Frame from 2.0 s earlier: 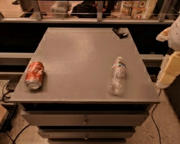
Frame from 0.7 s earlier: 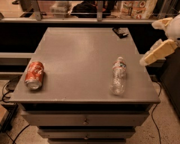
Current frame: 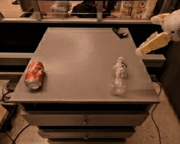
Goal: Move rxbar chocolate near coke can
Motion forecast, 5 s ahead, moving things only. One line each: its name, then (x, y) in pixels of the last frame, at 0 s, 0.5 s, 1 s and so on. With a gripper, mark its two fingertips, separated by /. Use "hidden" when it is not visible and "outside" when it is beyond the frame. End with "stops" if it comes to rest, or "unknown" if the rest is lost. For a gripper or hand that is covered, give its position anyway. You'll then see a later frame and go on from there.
robot gripper: (138, 52)/(152, 20) (129, 49)/(144, 20) (124, 45)/(139, 20) (117, 40)/(135, 22) (112, 36)/(133, 22) (112, 36)/(133, 23) (112, 36)/(132, 24) (112, 35)/(131, 25) (111, 36)/(130, 26) (110, 37)/(129, 27) (110, 38)/(128, 28)

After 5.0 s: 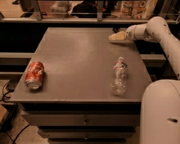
black rxbar chocolate: (120, 33) (120, 33) (120, 33) (116, 33) (114, 33) (110, 31) (103, 30) (101, 32) (98, 34) (84, 44) (75, 49)
robot gripper: (110, 38)/(128, 28) (110, 38)/(128, 29) (114, 36)/(124, 30) (117, 34)/(120, 32) (118, 32)/(119, 30) (113, 30)/(115, 28) (107, 29)/(108, 27) (104, 31)/(105, 29) (101, 33)/(102, 31) (87, 42)/(89, 40) (79, 47)/(80, 44)

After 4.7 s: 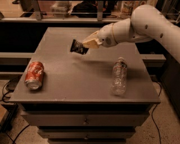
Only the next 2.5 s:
black rxbar chocolate: (80, 47) (73, 51) (67, 54) (62, 58) (60, 64) (58, 70)
robot gripper: (83, 45)/(84, 42) (76, 47)/(78, 45) (70, 50)/(71, 48) (65, 54)/(66, 51) (63, 60)/(64, 56) (61, 67)/(61, 62)

